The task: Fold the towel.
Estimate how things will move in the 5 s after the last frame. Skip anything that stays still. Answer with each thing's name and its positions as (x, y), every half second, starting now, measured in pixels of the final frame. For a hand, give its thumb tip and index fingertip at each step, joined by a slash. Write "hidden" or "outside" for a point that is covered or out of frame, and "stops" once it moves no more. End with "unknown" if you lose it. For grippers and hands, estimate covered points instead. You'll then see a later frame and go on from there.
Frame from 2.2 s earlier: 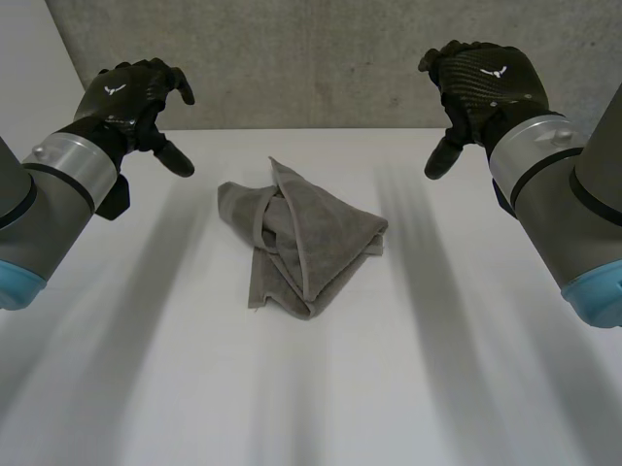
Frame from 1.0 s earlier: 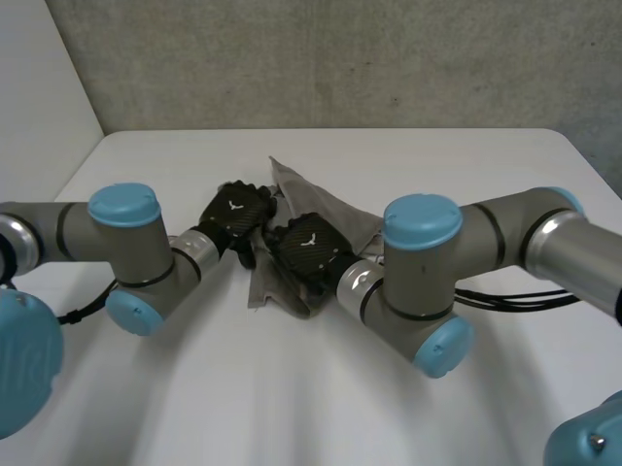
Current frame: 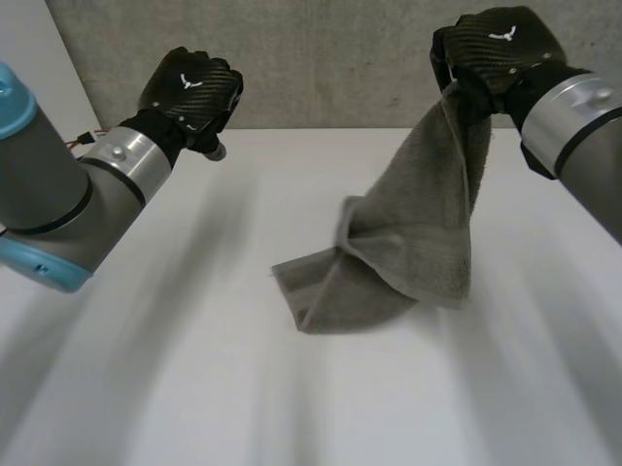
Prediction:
gray towel: (400, 233) (366, 257) (332, 282) (326, 286) (326, 286) (327, 282) (328, 278) (336, 275) stops
left hand: (220, 155)/(225, 120) (190, 174)/(194, 142) (160, 193)/(163, 165) (191, 245)/(197, 213) (237, 306)/(247, 267) (229, 303)/(240, 261) (220, 300)/(233, 255) (227, 291)/(239, 245) (241, 276)/(246, 232) (248, 280)/(250, 235) (250, 302)/(254, 257)
right hand: (462, 105)/(446, 91) (396, 160)/(374, 110) (330, 216)/(302, 128) (343, 241)/(312, 164) (375, 259)/(343, 204) (376, 238)/(348, 199) (377, 216)/(352, 195) (410, 245)/(387, 223) (420, 271)/(399, 246) (421, 276)/(400, 250) (432, 268)/(413, 244)

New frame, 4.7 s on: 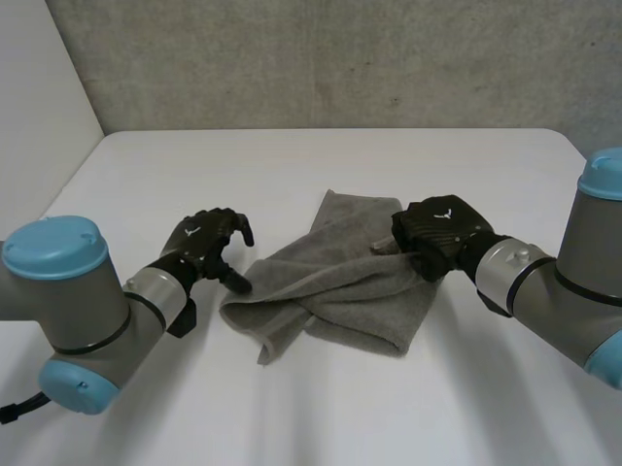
gray towel: (335, 279) (342, 278) (342, 278) (321, 194) (308, 201) (298, 221) (287, 209) (284, 216) (282, 227) (283, 229) (288, 227)
left hand: (247, 288)/(250, 244) (252, 311)/(258, 266) (251, 321)/(259, 281) (213, 181)/(223, 148) (187, 126)/(197, 102) (180, 162)/(189, 140) (179, 221)/(189, 197) (183, 244)/(189, 219) (188, 258)/(188, 234) (188, 261)/(185, 236) (185, 259)/(179, 233)
right hand: (422, 275)/(402, 249) (438, 264)/(421, 240) (438, 266)/(420, 242) (476, 123)/(457, 95) (437, 97)/(416, 71) (397, 161)/(375, 138) (392, 233)/(367, 213) (381, 257)/(345, 229) (370, 269)/(320, 230) (365, 283)/(321, 255) (381, 291)/(345, 272)

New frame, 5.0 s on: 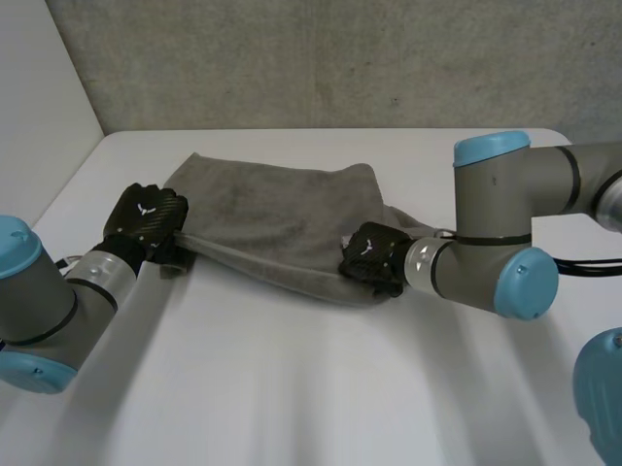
gray towel: (288, 227) (294, 219) (292, 227) (293, 228) (295, 229) (297, 229) (298, 229) (302, 228) (312, 219) (323, 216) (326, 196)
left hand: (185, 259)/(179, 233) (183, 259)/(178, 233) (185, 261)/(180, 236) (185, 263)/(181, 238) (185, 265)/(182, 240) (185, 266)/(183, 242) (185, 267)/(183, 243) (185, 268)/(185, 245) (172, 262)/(179, 236) (166, 260)/(176, 233) (129, 198)/(141, 171)
right hand: (381, 291)/(345, 272) (435, 240)/(407, 218) (429, 294)/(398, 263) (432, 287)/(396, 252) (436, 280)/(395, 241) (438, 273)/(398, 235) (438, 265)/(405, 239) (453, 257)/(425, 235) (490, 245)/(471, 227) (518, 236)/(502, 218) (543, 185)/(528, 164)

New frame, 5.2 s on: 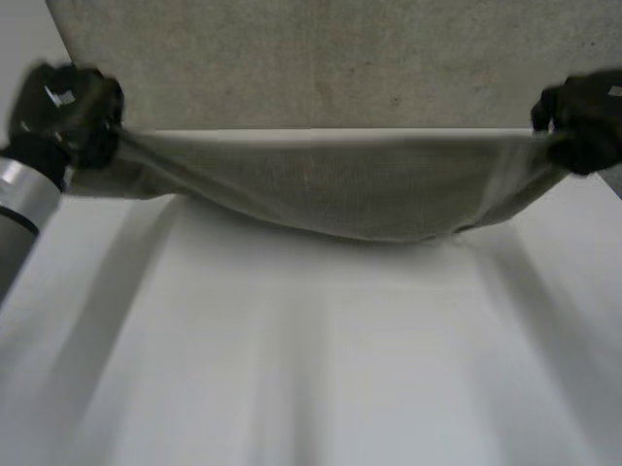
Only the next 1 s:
gray towel: (326, 183) (315, 181) (302, 151)
left hand: (105, 157)/(118, 130) (115, 110)/(123, 88) (118, 95)/(129, 74)
right hand: (555, 153)/(539, 131) (525, 105)/(507, 74) (503, 98)/(484, 76)

